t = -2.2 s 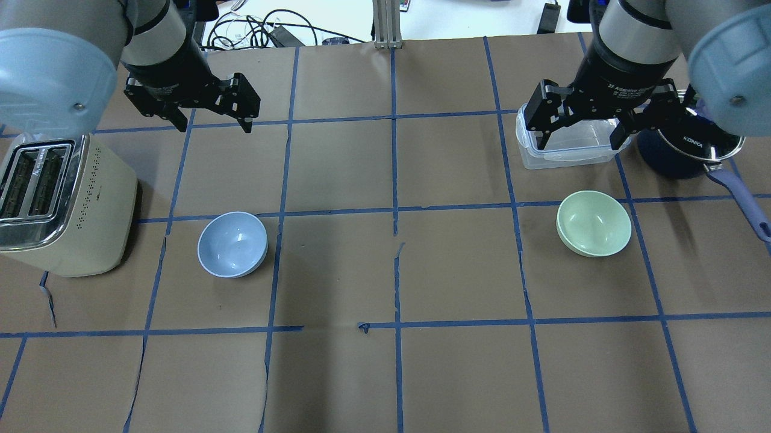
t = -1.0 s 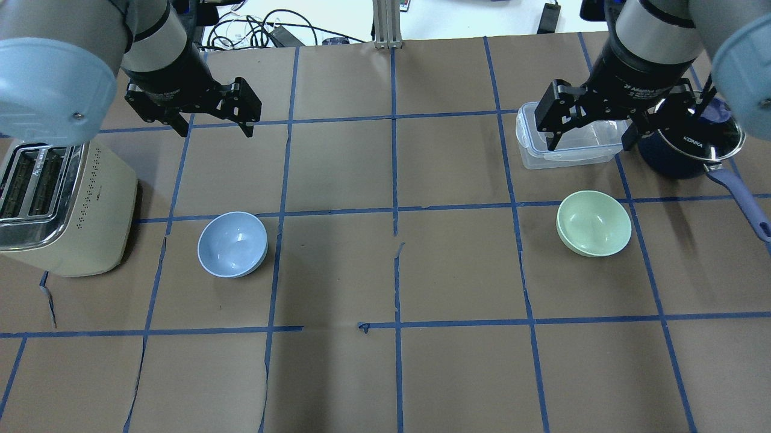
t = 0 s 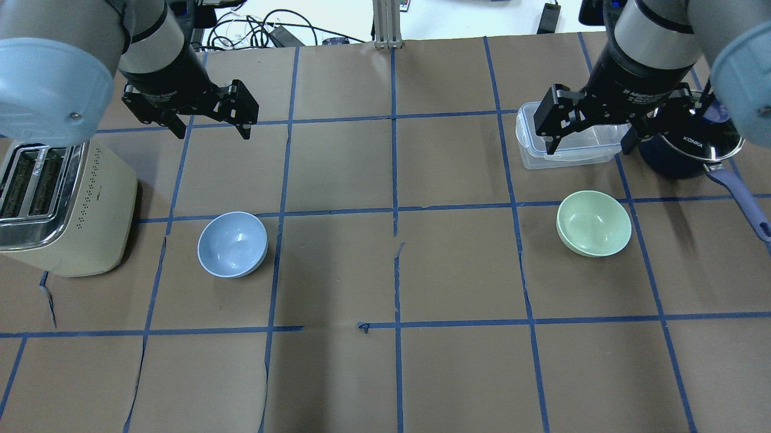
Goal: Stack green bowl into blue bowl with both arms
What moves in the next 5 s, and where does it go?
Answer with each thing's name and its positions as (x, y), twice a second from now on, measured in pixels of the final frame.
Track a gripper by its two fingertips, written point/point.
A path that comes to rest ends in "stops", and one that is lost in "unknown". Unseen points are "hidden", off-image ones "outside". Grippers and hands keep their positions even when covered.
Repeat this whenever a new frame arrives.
blue bowl: (233, 244) (233, 244) (233, 244) (233, 244) (233, 244) (233, 244) (233, 244) (234, 244) (256, 230) (296, 201) (340, 194)
green bowl: (594, 224) (594, 224) (594, 224) (594, 224) (594, 224) (594, 224) (594, 224) (594, 224) (597, 220) (603, 211) (619, 194)
robot's left gripper: (183, 134)/(243, 136) (183, 135)/(243, 136) (183, 135)/(243, 136) (181, 137)/(241, 138) (163, 159)/(220, 159) (173, 203)/(221, 202) (176, 232)/(217, 233) (194, 247)/(223, 247) (212, 246)/(213, 246) (239, 211)/(241, 210) (326, 195)/(328, 195)
robot's right gripper: (551, 149)/(620, 149) (551, 149)/(621, 149) (551, 149)/(620, 149) (551, 149)/(620, 149) (549, 149)/(617, 149) (541, 143)/(600, 144) (534, 163)/(584, 160) (536, 202)/(581, 197) (541, 219)/(585, 215) (560, 219)/(577, 219) (577, 195)/(579, 194)

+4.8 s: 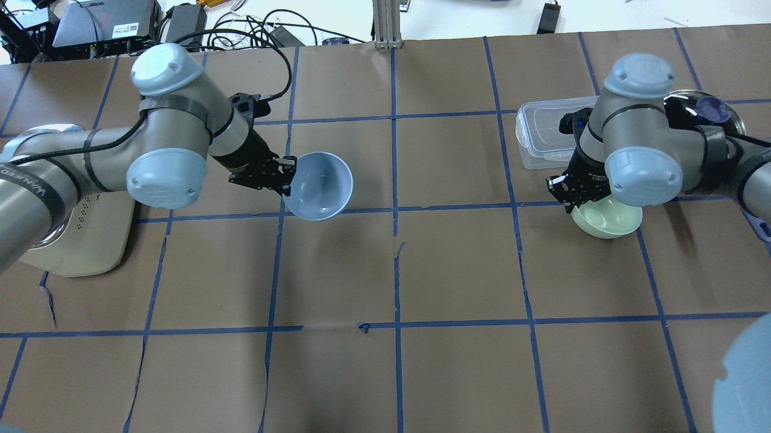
blue bowl: (317, 186) (366, 203) (396, 217) stops
green bowl: (606, 207) (633, 179) (647, 165) (605, 167) (542, 173) (482, 179) (449, 191) (416, 203) (402, 215) stops
robot's left gripper: (285, 194)/(287, 193) (349, 208)/(351, 208) (366, 225)/(368, 224) (358, 205)/(377, 202) (272, 156)/(318, 153) (194, 133)/(250, 132) (172, 130)/(230, 128) (174, 135)/(233, 130) (179, 141)/(237, 135) stops
robot's right gripper: (569, 209)/(573, 209) (590, 179)/(592, 178) (602, 163)/(605, 163) (598, 163)/(600, 163) (538, 158)/(541, 159) (442, 175)/(444, 175) (391, 186)/(393, 186) (380, 197)/(382, 198) (371, 207)/(374, 208) (363, 193)/(388, 199) (403, 133)/(452, 141)

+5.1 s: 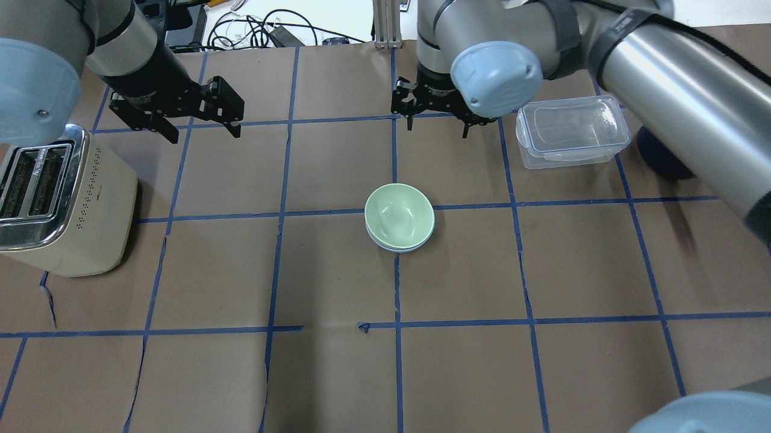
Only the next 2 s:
robot's right gripper: (412, 128)/(461, 136) (499, 121)/(556, 122) (543, 149)/(606, 148) (550, 155)/(615, 155) (546, 155)/(611, 156)

